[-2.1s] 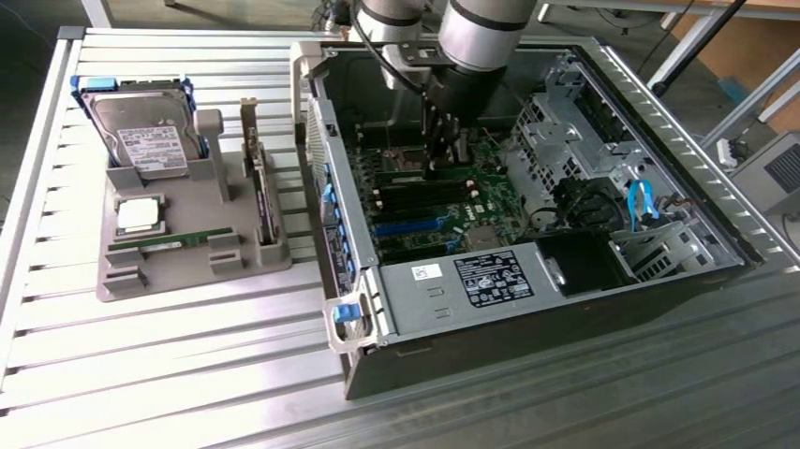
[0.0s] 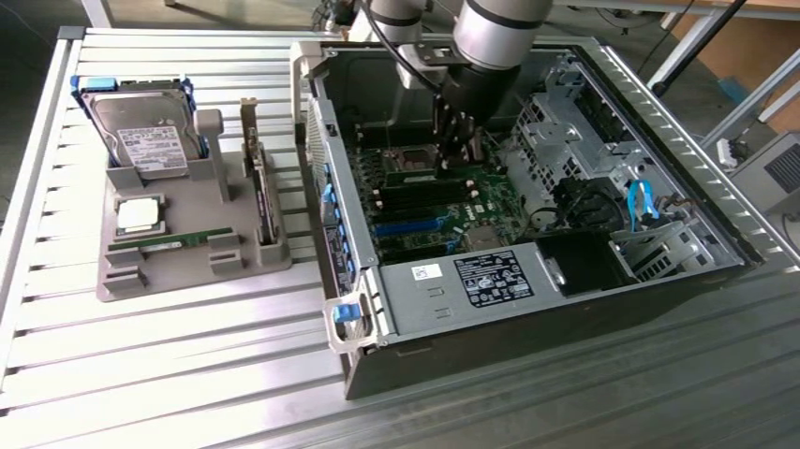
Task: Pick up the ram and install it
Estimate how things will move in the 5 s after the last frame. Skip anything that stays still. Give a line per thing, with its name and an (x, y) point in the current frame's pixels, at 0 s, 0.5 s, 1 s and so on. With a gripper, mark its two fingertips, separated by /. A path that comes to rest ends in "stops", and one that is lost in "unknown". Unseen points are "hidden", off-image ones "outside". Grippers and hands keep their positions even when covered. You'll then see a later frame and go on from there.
green RAM stick: (432, 175) (437, 177) (438, 181) (438, 184) (437, 186) stops
black robot gripper: (441, 175)/(440, 168) (445, 177)/(444, 171) (447, 181)/(446, 175) (446, 184)/(445, 178) (445, 186)/(444, 180) stops

